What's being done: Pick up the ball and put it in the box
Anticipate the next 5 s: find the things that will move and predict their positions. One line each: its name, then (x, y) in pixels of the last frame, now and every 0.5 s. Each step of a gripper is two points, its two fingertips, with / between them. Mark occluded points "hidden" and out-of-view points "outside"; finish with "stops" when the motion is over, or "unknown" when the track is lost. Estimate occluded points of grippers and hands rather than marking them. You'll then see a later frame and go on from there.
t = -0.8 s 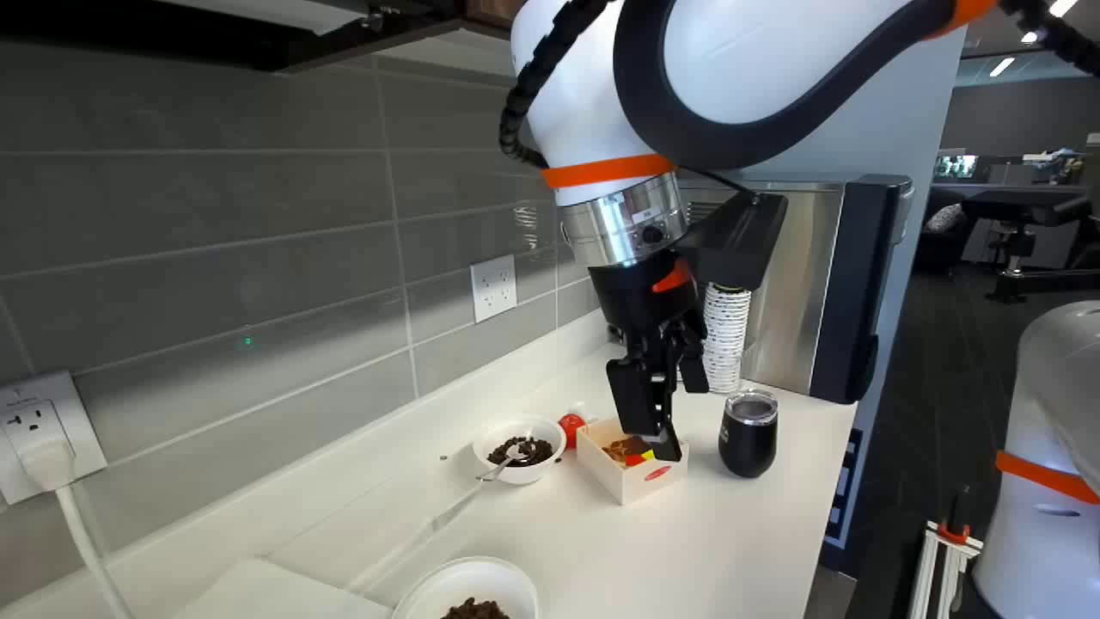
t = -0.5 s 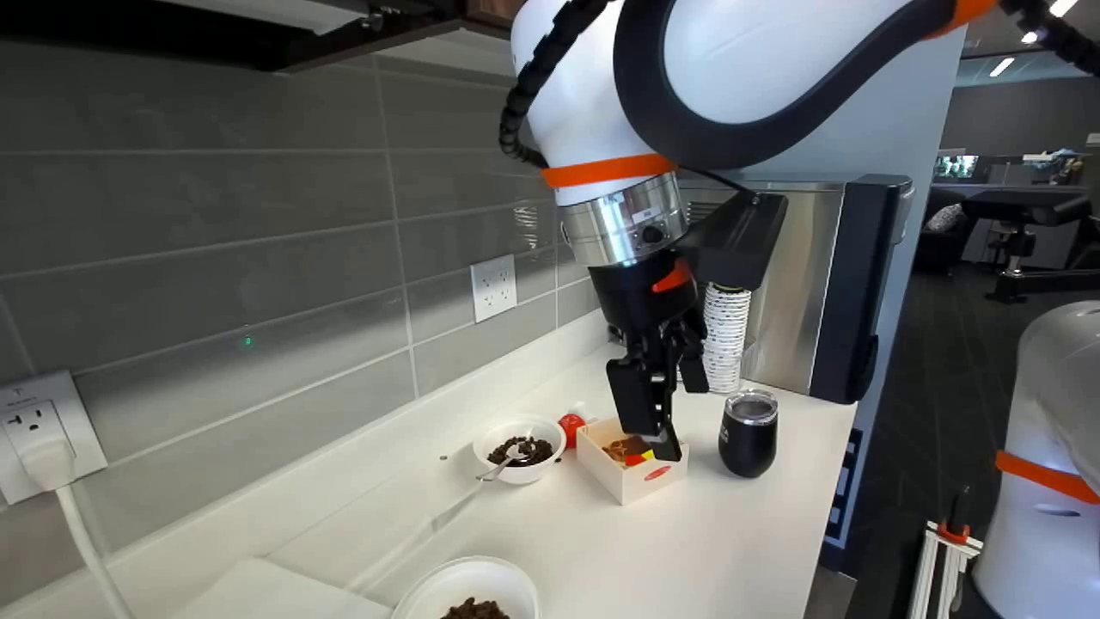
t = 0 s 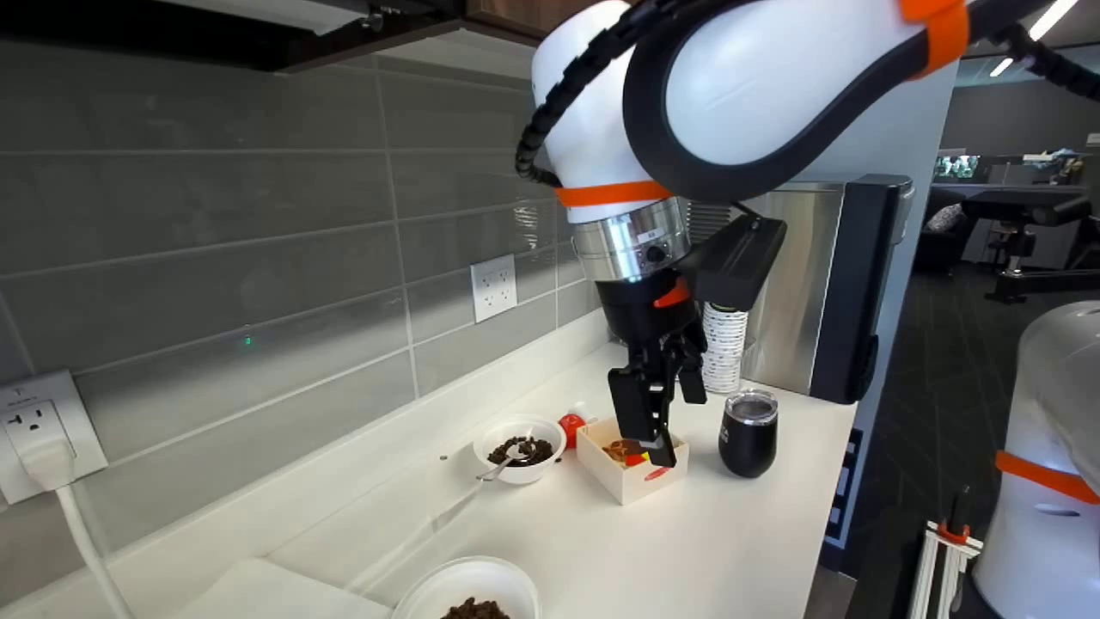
gripper: (694, 402)/(666, 459) (696, 420)/(662, 463) (661, 382)/(625, 403) (634, 395)/(601, 414) (606, 392)/(573, 410) (598, 399)/(565, 417) (596, 406)/(564, 424) (597, 414)/(565, 433) (591, 411)/(559, 429) (582, 410)/(561, 423) (575, 405)/(573, 407)

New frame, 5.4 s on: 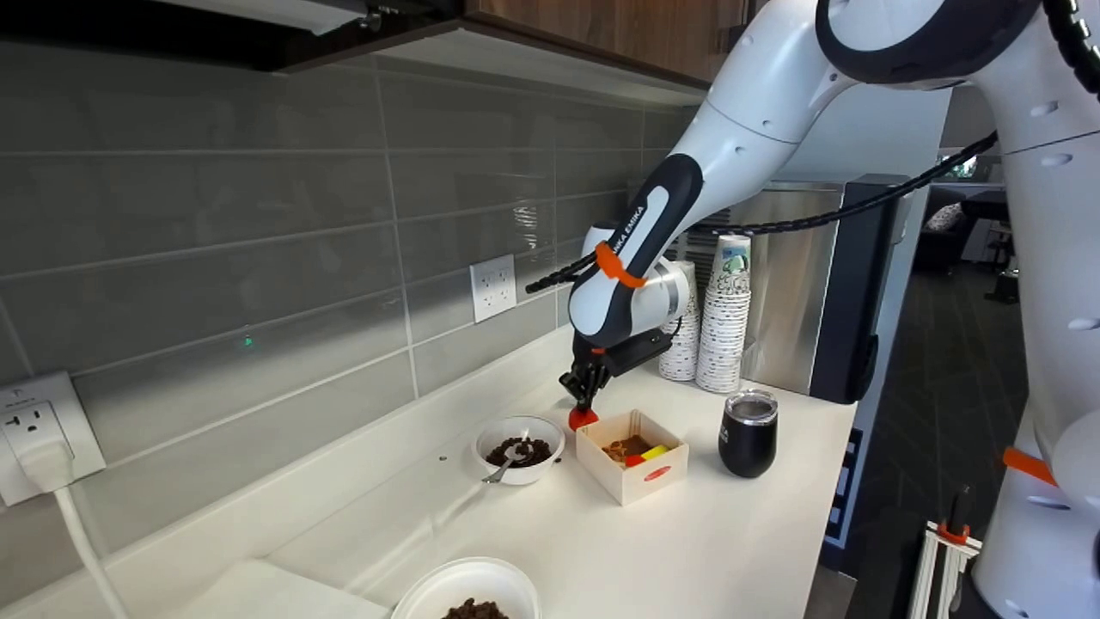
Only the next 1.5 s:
red ball: (583, 423) (598, 430) (613, 438) (626, 444)
gripper: (585, 409)/(583, 410) (595, 394)/(593, 395) (623, 405)/(621, 406) (630, 415)/(618, 422)

